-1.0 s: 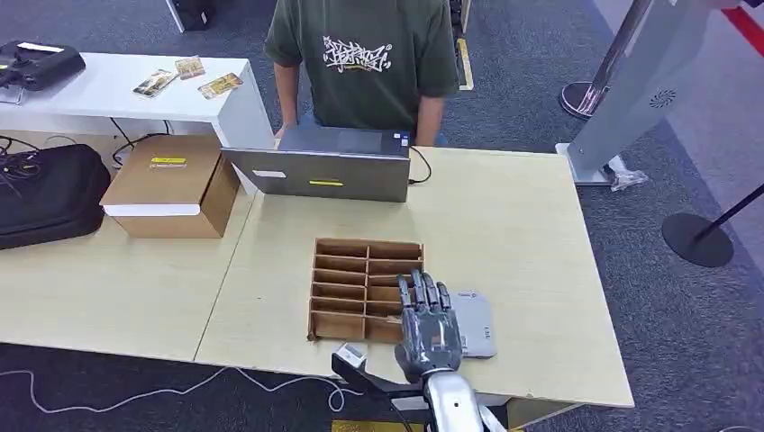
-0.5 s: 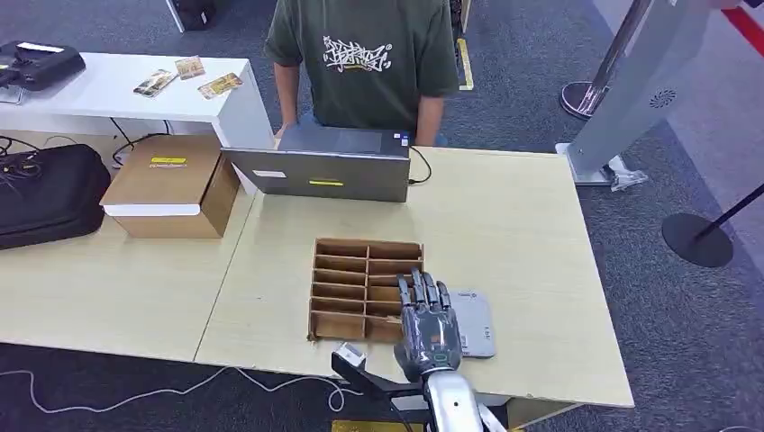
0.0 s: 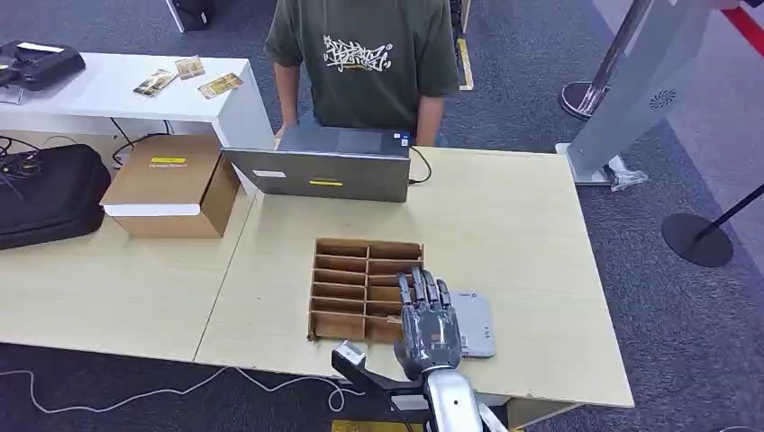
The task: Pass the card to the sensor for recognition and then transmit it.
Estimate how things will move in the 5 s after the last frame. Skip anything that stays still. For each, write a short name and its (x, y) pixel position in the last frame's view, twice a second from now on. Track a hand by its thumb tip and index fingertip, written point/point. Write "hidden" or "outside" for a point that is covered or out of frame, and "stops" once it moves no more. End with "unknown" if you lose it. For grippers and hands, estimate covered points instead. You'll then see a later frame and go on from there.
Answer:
gold printed card: (406, 322) (406, 322) (406, 322) (406, 322) (406, 319) (407, 316) (419, 296) (440, 280) (496, 281) (577, 296) (625, 301)
robot hand: (405, 323)/(402, 277) (403, 323)/(401, 276) (404, 322)/(400, 283) (405, 320)/(401, 305) (404, 318)/(400, 304) (403, 317)/(399, 304) (412, 296)/(415, 284) (435, 280)/(442, 268) (499, 280)/(509, 268) (588, 299)/(601, 288) (637, 306)/(652, 296)
human hand: outside outside outside outside outside outside outside (445, 109)/(439, 118) (456, 125)/(452, 135) (483, 155)/(482, 165) (506, 169)/(499, 176)

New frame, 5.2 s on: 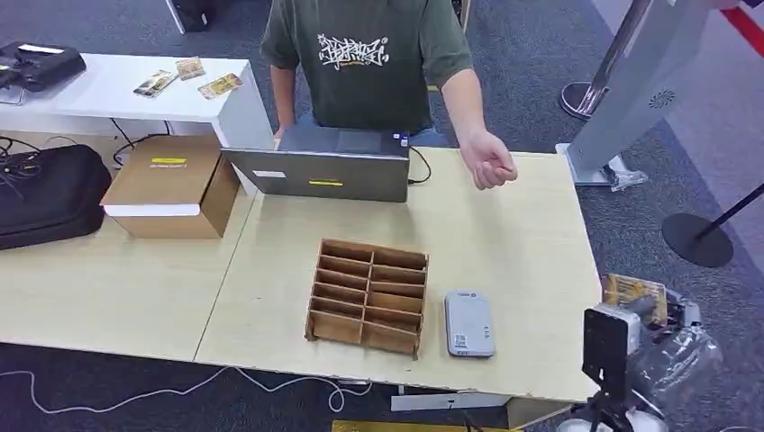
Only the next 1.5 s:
gold printed card: (635, 298) (585, 232) (538, 190) (488, 135)
robot hand: (646, 303)/(660, 294) (592, 232)/(605, 222) (546, 190)/(559, 179) (492, 135)/(504, 123)
human hand: (512, 169)/(501, 174) (523, 160)/(512, 184) (529, 174)/(519, 191) (482, 130)/(477, 146)

